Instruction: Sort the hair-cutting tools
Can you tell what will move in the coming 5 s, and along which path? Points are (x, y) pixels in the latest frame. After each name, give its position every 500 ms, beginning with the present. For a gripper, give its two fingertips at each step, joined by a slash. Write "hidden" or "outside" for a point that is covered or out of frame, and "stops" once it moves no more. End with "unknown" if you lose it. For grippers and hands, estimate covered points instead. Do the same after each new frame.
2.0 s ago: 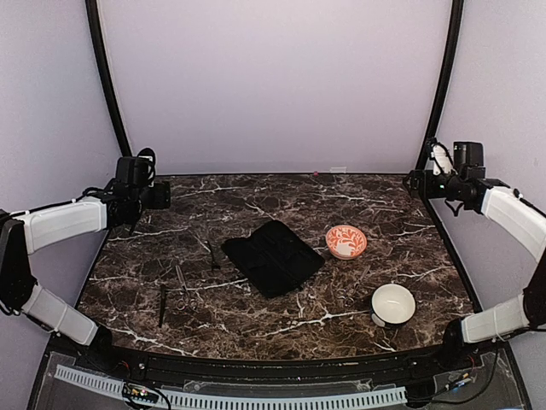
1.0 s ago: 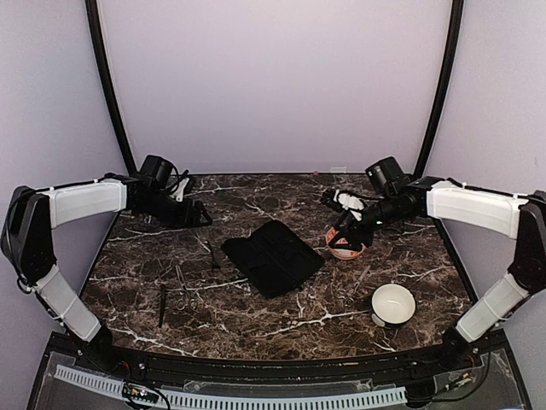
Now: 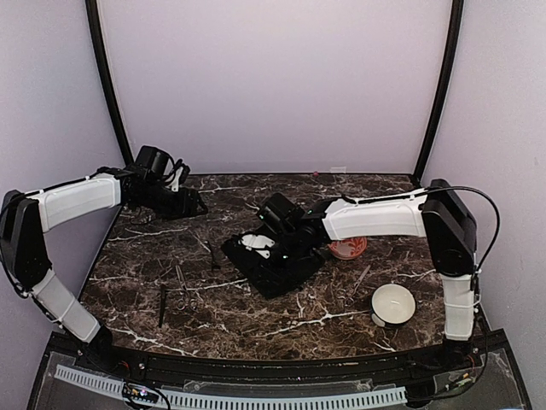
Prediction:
black zip tool case: (273, 258) (270, 265) (268, 262) (268, 262) (268, 262) (277, 265) (276, 269) (273, 273) stops
robot's left gripper: (189, 215)/(207, 212) (190, 217)/(209, 213) (196, 233)/(212, 230) (217, 239)/(232, 235) (229, 250)/(240, 247) (234, 263)/(241, 262) (234, 278)/(234, 278) (214, 251)/(228, 253) (203, 258)/(213, 261) (201, 251)/(214, 253) (205, 255)/(214, 256)
robot's right gripper: (255, 284)/(261, 271) (264, 298)/(264, 297) (294, 317)/(294, 316) (300, 314)/(298, 298) (307, 298)/(308, 283) (304, 298)/(305, 283) (303, 299)/(304, 284) (305, 300)/(306, 283) (309, 301)/(309, 284) stops

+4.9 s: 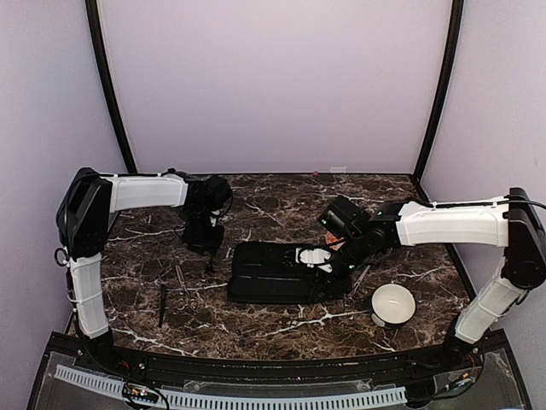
black hair clip: (211, 259) (211, 259) (210, 259) (208, 259) (206, 257) (222, 236) (228, 247) (232, 267) (236, 286) (243, 303) (244, 304)
robot's left gripper: (204, 254)/(214, 255) (208, 258)/(213, 259) (206, 259)/(213, 260) (205, 262)/(211, 263) (206, 265)/(207, 265) (219, 239)/(220, 239) (214, 234)/(214, 235) (218, 258)/(218, 258) (234, 305)/(235, 306) stops
robot's right gripper: (311, 302)/(311, 284) (311, 302)/(311, 284) (311, 302)/(311, 284) (311, 302)/(311, 284) (313, 304)/(313, 286) (314, 310)/(311, 290) (298, 312)/(295, 293) (305, 322)/(305, 320) (312, 328)/(311, 327) (314, 329)/(309, 320) (293, 319)/(290, 305)

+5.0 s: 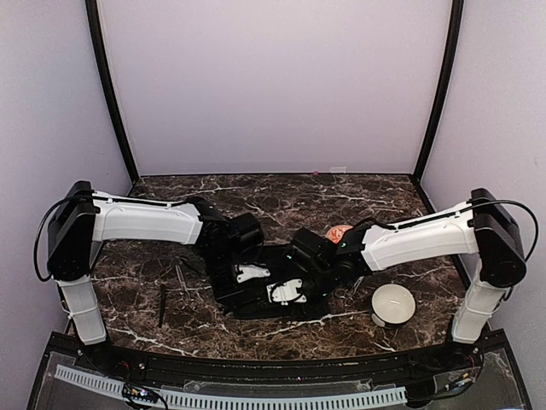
black zip tool case: (275, 281) (276, 282) (277, 287) (279, 293) stops
black hair clip: (244, 304) (244, 300) (246, 306) (248, 312) (253, 312) (259, 311) (268, 307) (277, 303) stops
robot's left gripper: (236, 308)/(236, 309) (236, 304)/(236, 305) (237, 309)/(237, 310) (242, 321)/(242, 321) (244, 321)/(244, 322) (250, 319)/(251, 320) (259, 317)/(259, 317) (268, 313)/(268, 314) (277, 304)/(281, 313) (253, 298)/(255, 302) (253, 314)/(253, 314)
robot's right gripper: (293, 319)/(290, 305) (294, 317)/(294, 315) (307, 327)/(307, 326) stops

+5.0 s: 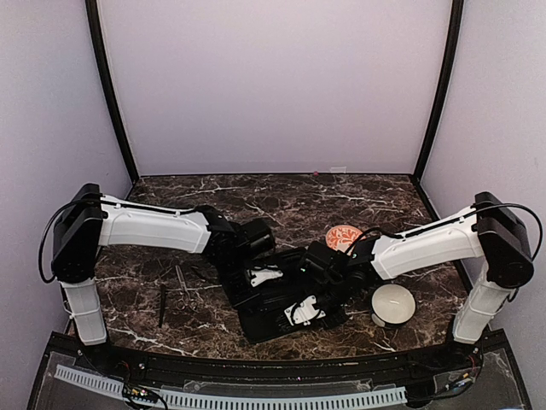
black hair clip: (162, 306) (162, 306) (162, 306) (162, 306) (162, 306) (162, 306) (162, 306) (162, 306) (163, 305) (171, 299) (221, 271)
robot's left gripper: (253, 314)/(253, 314) (256, 317)/(256, 317) (263, 319)/(263, 319) (269, 313)/(269, 314) (248, 271)/(253, 280) (158, 219)/(187, 228) (144, 282)/(166, 283) (153, 299)/(166, 299) (157, 302)/(168, 302) (165, 294)/(169, 294) (231, 263)/(233, 264)
robot's right gripper: (307, 327)/(307, 326) (307, 327)/(306, 326) (306, 327)/(306, 327) (306, 327)/(305, 327) (306, 328)/(301, 316) (307, 294)/(304, 281) (312, 298)/(309, 285) (311, 296)/(309, 282) (311, 297)/(309, 283) (314, 300)/(311, 287) (306, 272)/(302, 257)

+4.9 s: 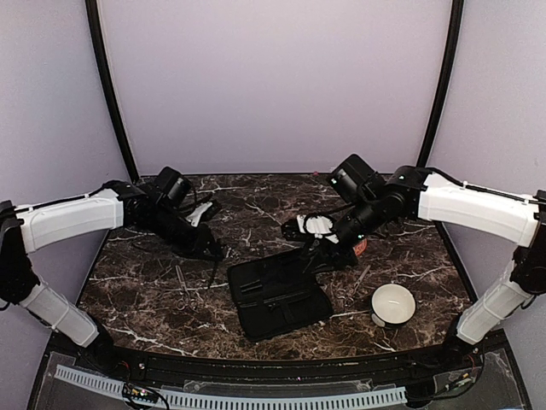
black zip tool case: (279, 294) (279, 294) (279, 294) (279, 294) (279, 294) (279, 294) (279, 294) (274, 290) (268, 286) (260, 281) (260, 281)
black hair clip: (284, 300) (284, 300) (284, 300) (284, 300) (284, 300) (284, 300) (284, 300) (279, 296) (274, 291) (266, 286) (266, 286)
black hair clip: (214, 268) (268, 286) (273, 289) (275, 291) (276, 295) (306, 294) (323, 291) (324, 289) (322, 286) (319, 284) (318, 280)
robot's left gripper: (220, 259)/(222, 259) (274, 280)/(275, 279) (281, 280)/(282, 279) (284, 284)/(284, 283) (284, 285)/(285, 284) (257, 256)/(269, 263) (246, 253)/(255, 262) (249, 263)/(250, 265) (237, 259)/(237, 260) (224, 250)/(228, 256) (217, 239)/(225, 245)
robot's right gripper: (306, 274)/(302, 259) (309, 275)/(304, 259) (298, 282)/(295, 269) (295, 278)/(292, 270) (294, 279)/(294, 278) (328, 282)/(328, 281) (346, 281)/(346, 281) (345, 282)/(346, 281) (340, 281)/(341, 280) (336, 278)/(336, 277) (340, 274)/(340, 273)

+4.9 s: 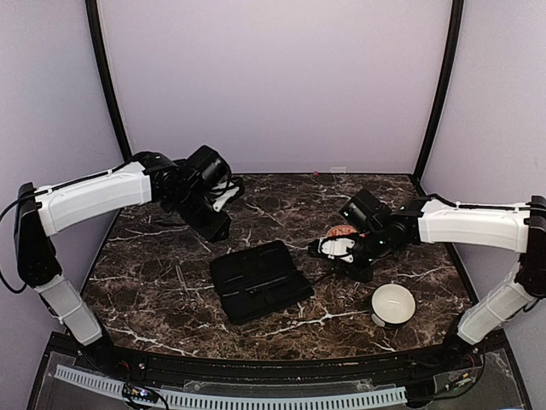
black hair clip: (318, 280) (317, 278) (311, 282) (305, 285) (299, 289) (288, 294) (282, 297) (280, 298) stops
robot's left gripper: (217, 231)/(227, 238) (225, 310)/(225, 310) (235, 321)/(235, 321) (238, 324)/(238, 324) (240, 324)/(240, 324) (240, 324)/(240, 324) (240, 324)/(240, 324) (242, 325)/(242, 325) (243, 325)/(243, 325) (235, 321)/(237, 322) (205, 285)/(216, 288)
robot's right gripper: (339, 273)/(339, 273) (334, 274)/(334, 273) (327, 281)/(327, 281) (318, 285)/(319, 284) (312, 290)/(312, 290) (300, 296)/(300, 295) (291, 304)/(292, 299) (290, 308)/(291, 300) (284, 312)/(284, 304) (297, 312)/(297, 302) (314, 285)/(315, 273)

